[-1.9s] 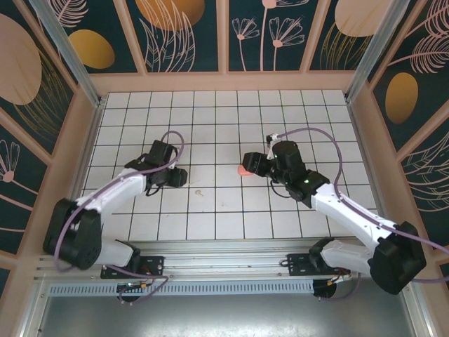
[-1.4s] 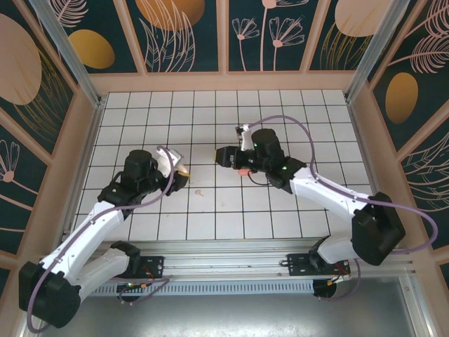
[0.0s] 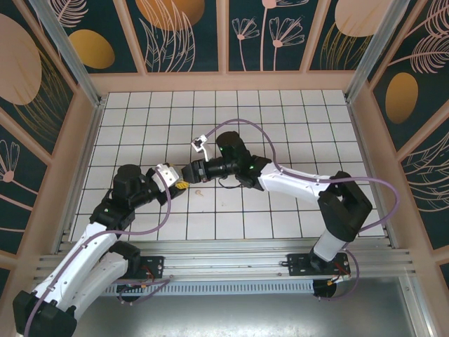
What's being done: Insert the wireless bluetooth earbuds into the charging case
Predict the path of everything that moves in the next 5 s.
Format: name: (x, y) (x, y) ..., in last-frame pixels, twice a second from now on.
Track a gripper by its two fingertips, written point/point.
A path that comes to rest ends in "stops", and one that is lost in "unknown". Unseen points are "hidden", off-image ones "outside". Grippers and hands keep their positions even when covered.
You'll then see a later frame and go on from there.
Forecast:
pale pink charging case: (180, 173) (180, 173) (192, 172) (213, 172) (215, 182) (211, 184) (208, 187) (211, 186) (215, 185) stops
robot's left gripper: (178, 170)/(185, 181) (178, 169)/(185, 180) (178, 166)/(188, 182) (187, 167)/(193, 181) (195, 173)/(198, 187) (203, 183)/(204, 195) (203, 186)/(204, 191) (205, 185)/(206, 189) (210, 185)/(210, 188) stops
robot's right gripper: (179, 176)/(184, 174) (178, 177)/(183, 175) (186, 175)/(188, 174) (215, 174)/(217, 170) (219, 189)/(219, 182) (211, 190)/(210, 183) (211, 192)/(209, 185) (221, 190)/(219, 175) (225, 193)/(224, 176) (219, 191)/(217, 179) (218, 187)/(217, 182)

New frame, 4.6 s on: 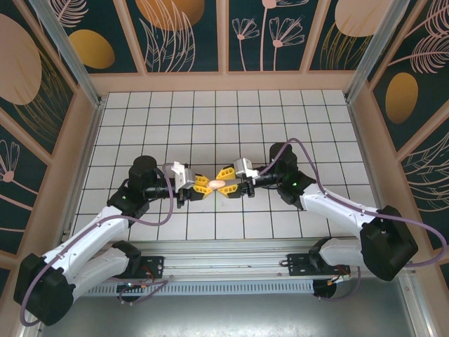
pale pink charging case: (216, 185) (215, 185) (214, 184) (213, 184) (212, 184) (212, 183) (212, 179) (212, 176) (201, 164) (180, 153) (165, 150)
robot's left gripper: (211, 185)/(211, 188) (210, 182)/(212, 191) (210, 182)/(212, 193) (211, 184)/(212, 191) (211, 184)/(211, 190) (210, 184)/(211, 188) (210, 184)/(210, 188) (211, 183)/(211, 188) (200, 168)/(201, 171) (180, 156)/(182, 157) (165, 155)/(168, 155)
robot's right gripper: (218, 190)/(217, 180) (217, 187)/(216, 181) (216, 187)/(215, 182) (215, 187)/(214, 182) (214, 187)/(213, 182) (213, 185)/(212, 174) (214, 179)/(214, 167) (216, 175)/(216, 162) (219, 161)/(224, 146) (206, 160)/(215, 153) (197, 177)/(206, 171)

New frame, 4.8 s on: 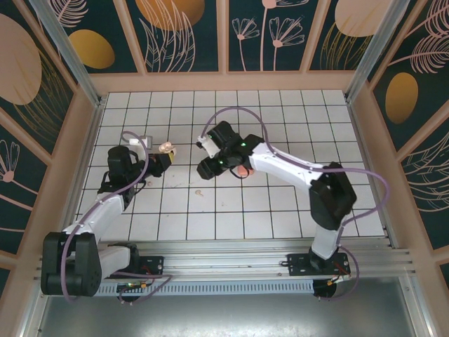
pale pink charging case: (167, 150) (161, 150) (161, 149) (160, 149) (160, 149) (164, 149) (177, 152) (189, 161) stops
pale pink earbud: (199, 193) (199, 193) hidden hidden hidden hidden hidden (200, 159) (194, 159) stops
robot's left gripper: (168, 155)/(171, 155) (163, 155)/(166, 154) (163, 155)/(165, 154) (163, 155)/(165, 154) (163, 155)/(165, 154) (164, 154)/(167, 154) (181, 159)/(183, 161) (189, 165)/(191, 168) stops
robot's right gripper: (202, 172)/(211, 166) (194, 186)/(202, 180) (195, 192)/(202, 186) (196, 194)/(202, 189) (198, 193)/(201, 190) (199, 187)/(201, 185) (210, 153)/(212, 151) (201, 156)/(202, 153) (195, 158)/(197, 154) stops

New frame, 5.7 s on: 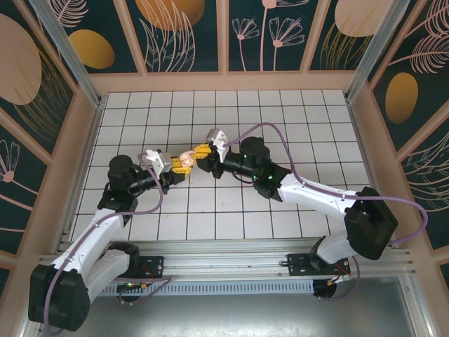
robot's right gripper: (193, 156)/(195, 152) (191, 163)/(197, 151) (200, 157)/(204, 147) (194, 157)/(196, 150) (192, 157)/(193, 152) (192, 159)/(193, 156) (195, 158)/(196, 156) (196, 161)/(197, 158) (195, 158)/(198, 152) (192, 162)/(196, 154) (189, 160)/(194, 152)

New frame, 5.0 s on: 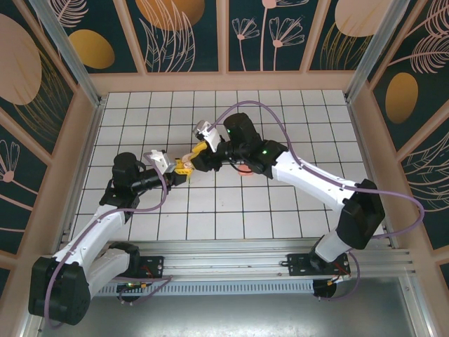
robot's right gripper: (189, 160)/(194, 152) (189, 161)/(194, 153) (192, 159)/(194, 155) (194, 164)/(197, 157) (201, 164)/(204, 155) (209, 166)/(211, 160) (204, 167)/(207, 162) (202, 164)/(204, 160) (202, 164)/(203, 161) (205, 161)/(206, 156) (205, 161)/(206, 157)

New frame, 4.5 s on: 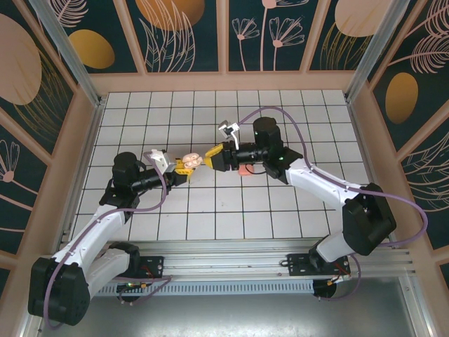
robot's left gripper: (190, 166)/(192, 169) (190, 166)/(192, 169) (190, 165)/(192, 169) (190, 165)/(191, 168) (190, 164)/(191, 168) (189, 164)/(191, 167) (189, 163)/(190, 167) (189, 163)/(191, 167) (189, 163)/(191, 167) (189, 163)/(190, 167) (185, 157)/(187, 160)
robot's right gripper: (205, 161)/(206, 156) (205, 161)/(206, 157) (202, 161)/(203, 158) (202, 160)/(202, 158) (201, 160)/(202, 158) (200, 161)/(201, 159) (199, 163)/(200, 161) (194, 166)/(195, 163) (196, 162)/(197, 160) (195, 161)/(196, 159) (196, 161)/(199, 156)

